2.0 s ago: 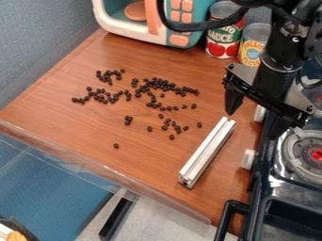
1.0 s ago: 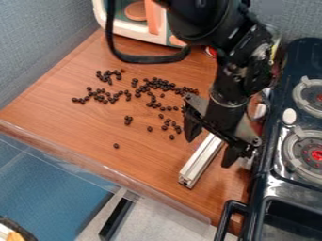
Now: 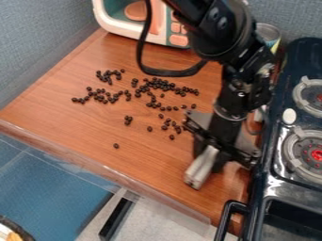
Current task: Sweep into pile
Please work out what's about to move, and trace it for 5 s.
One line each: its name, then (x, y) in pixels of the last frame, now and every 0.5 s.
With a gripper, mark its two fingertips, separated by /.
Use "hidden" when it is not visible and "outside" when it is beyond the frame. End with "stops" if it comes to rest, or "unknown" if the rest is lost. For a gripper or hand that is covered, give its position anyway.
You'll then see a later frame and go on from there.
silver aluminium bar: (212, 153) (197, 137) (167, 127) (139, 126) (117, 120) (153, 97) (196, 102) (201, 107) (188, 105) (175, 103) (148, 100)
dark coffee beans: (141, 96) (140, 96) (138, 95) (135, 95) (133, 95) (133, 95) (133, 95) (133, 95) (132, 95) (131, 94) (122, 93)
black robot gripper: (197, 161)/(215, 173) (181, 145)/(199, 156) (150, 136)/(168, 144) (123, 134)/(141, 142) (101, 130)/(118, 137) (138, 108)/(159, 115) (183, 114)/(202, 120) (187, 118)/(205, 124) (175, 116)/(194, 122) (164, 114)/(182, 119) (137, 111)/(156, 114)

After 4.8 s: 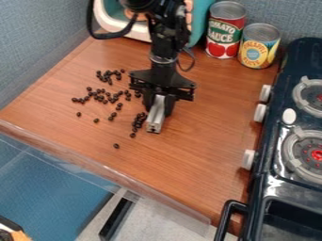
silver aluminium bar: (159, 102) (132, 98) (99, 102) (125, 98) (152, 93) (172, 88) (167, 85) (151, 82) (129, 82) (107, 83) (96, 80)
dark coffee beans: (126, 94) (115, 91) (97, 94) (96, 94) (96, 94) (96, 94) (96, 94) (95, 94) (93, 94) stops
black robot gripper: (148, 112)/(168, 116) (120, 109)/(140, 112) (87, 114)/(107, 116) (114, 110)/(134, 112) (141, 105)/(160, 107) (161, 99)/(180, 101) (157, 96)/(176, 98) (141, 93)/(160, 94) (120, 94)/(139, 94) (98, 96)/(118, 94) (89, 96)/(109, 92)

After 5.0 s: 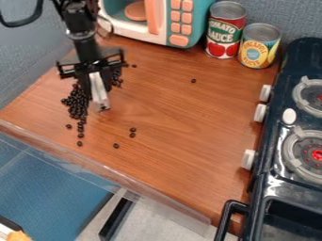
silver aluminium bar: (96, 80) (141, 78) (186, 75) (198, 77) (190, 83) (152, 82) (123, 87) (103, 93) (114, 84) (131, 70) (123, 70)
dark coffee beans: (92, 94) (92, 94) (92, 94) (92, 94) (92, 94) (91, 94) (89, 94) (87, 95) stops
black robot gripper: (89, 96)/(109, 92) (133, 92)/(153, 89) (177, 88)/(198, 86) (190, 90)/(210, 88) (182, 96)/(201, 93) (144, 95)/(163, 92) (115, 101)/(135, 98) (96, 108)/(116, 104) (107, 97)/(127, 93) (124, 83)/(144, 79) (116, 84)/(135, 79)

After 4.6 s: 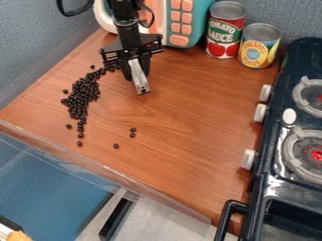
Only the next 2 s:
silver aluminium bar: (135, 67) (120, 71) (105, 75) (89, 78) (108, 76)
black robot gripper: (128, 80)/(147, 76) (113, 84)/(132, 79) (98, 88)/(117, 83) (84, 92)/(103, 85) (103, 90)/(122, 84)

